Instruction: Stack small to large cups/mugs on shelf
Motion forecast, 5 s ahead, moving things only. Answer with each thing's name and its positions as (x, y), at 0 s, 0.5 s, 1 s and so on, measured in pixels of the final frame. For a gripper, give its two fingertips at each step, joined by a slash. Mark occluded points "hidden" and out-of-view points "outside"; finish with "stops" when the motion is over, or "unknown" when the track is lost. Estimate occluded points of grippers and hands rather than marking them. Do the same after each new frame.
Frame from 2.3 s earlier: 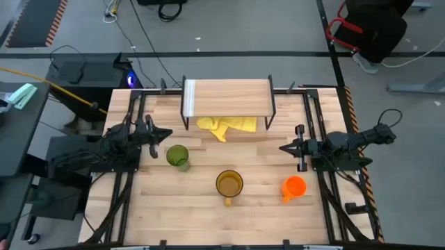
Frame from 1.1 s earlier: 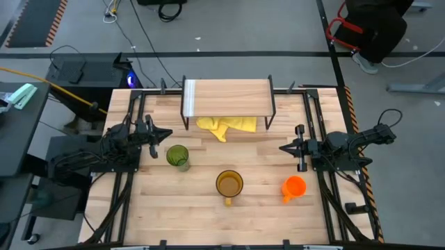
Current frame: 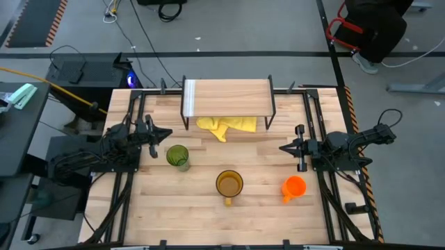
robot's left gripper: (172, 130)/(172, 131) (169, 125)/(169, 126) (163, 126)/(163, 126) (158, 139)/(157, 140) (157, 149)/(157, 150) (183, 164)/(183, 164) (179, 137)/(179, 137) (167, 137)/(167, 138) (164, 146)/(166, 148) (166, 148)/(170, 152) (168, 146)/(173, 150)

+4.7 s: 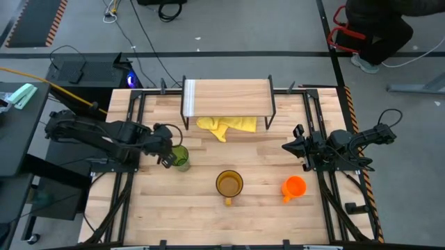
green translucent tumbler: (179, 158) (179, 158) (179, 159) (179, 160) (180, 160) (188, 144) (202, 122) (204, 96) (201, 90) stops
robot's left gripper: (167, 148)/(172, 152) (169, 146)/(173, 150) (170, 149)/(174, 153) (173, 151)/(173, 151) (176, 152)/(176, 152) (181, 136)/(181, 136) (196, 113)/(196, 113) (194, 86)/(194, 86) (193, 83)/(193, 83) stops
robot's right gripper: (282, 147)/(282, 146) (281, 148)/(281, 147) (280, 148)/(280, 147) (280, 148)/(280, 148) (280, 148)/(280, 148) (280, 148)/(280, 148) (279, 150)/(279, 149) (277, 150)/(277, 150) stops

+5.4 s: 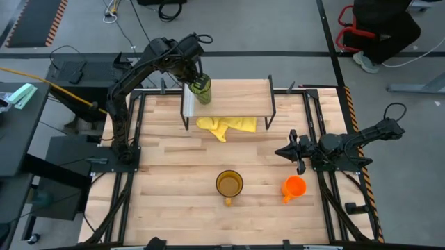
robot's left gripper: (192, 81)/(192, 81) (192, 81)/(192, 81) (187, 83)/(187, 84) (188, 83)/(188, 83) (187, 85)/(188, 86) (187, 83)/(189, 84) (186, 82)/(190, 85) (178, 78)/(184, 81) (178, 88)/(183, 92) (182, 102)/(186, 107) (158, 100)/(162, 104)

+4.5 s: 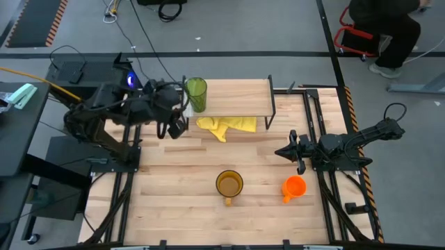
robot's left gripper: (182, 102)/(186, 107) (158, 100)/(162, 104) (165, 133)/(168, 135) (168, 133)/(170, 135) (166, 138)/(167, 139) (177, 155)/(177, 156) (180, 162)/(180, 164) (180, 162)/(180, 164) (182, 163)/(182, 166) stops
robot's right gripper: (275, 153)/(274, 152) (275, 155)/(275, 154) (288, 163)/(287, 162) (282, 182)/(282, 182) (276, 198)/(276, 197) (250, 209)/(250, 208) (240, 216)/(240, 215) (231, 213)/(231, 209) (232, 206)/(233, 201) (238, 202)/(239, 198) (244, 183)/(245, 179)

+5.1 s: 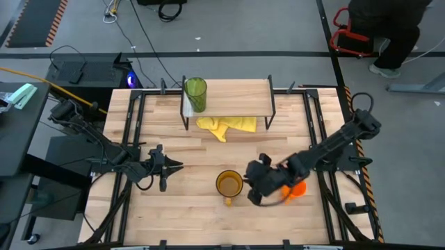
amber translucent mug: (229, 185) (229, 185) (229, 185) (229, 185) (229, 185) (230, 186) (232, 186) (233, 187) (234, 187) (233, 181) (229, 158)
robot's right gripper: (243, 181)/(244, 177) (240, 177)/(241, 174) (238, 176)/(239, 172) (238, 177)/(239, 174) (236, 175)/(238, 172) (236, 177)/(237, 174) (236, 176)/(237, 175) (236, 176)/(236, 175) (236, 174)/(236, 173) (235, 169)/(235, 168) (233, 145)/(233, 144)

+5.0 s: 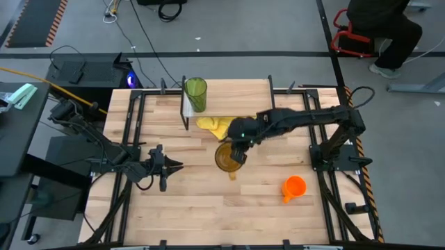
amber translucent mug: (229, 158) (230, 112) (233, 99) (231, 97) (229, 96) (230, 97) (230, 97) (228, 99) stops
robot's left gripper: (183, 164)/(183, 167) (182, 160)/(183, 162) (183, 152)/(184, 154) (184, 147)/(184, 148) stops
robot's right gripper: (233, 145)/(233, 144) (237, 101)/(237, 101) (239, 84)/(239, 84) (236, 87)/(236, 87) (234, 87)/(235, 86) (235, 87)/(235, 87) (235, 87)/(235, 87) (233, 88)/(233, 88) (231, 87)/(233, 86) (233, 85)/(235, 83) (231, 79)/(234, 77)

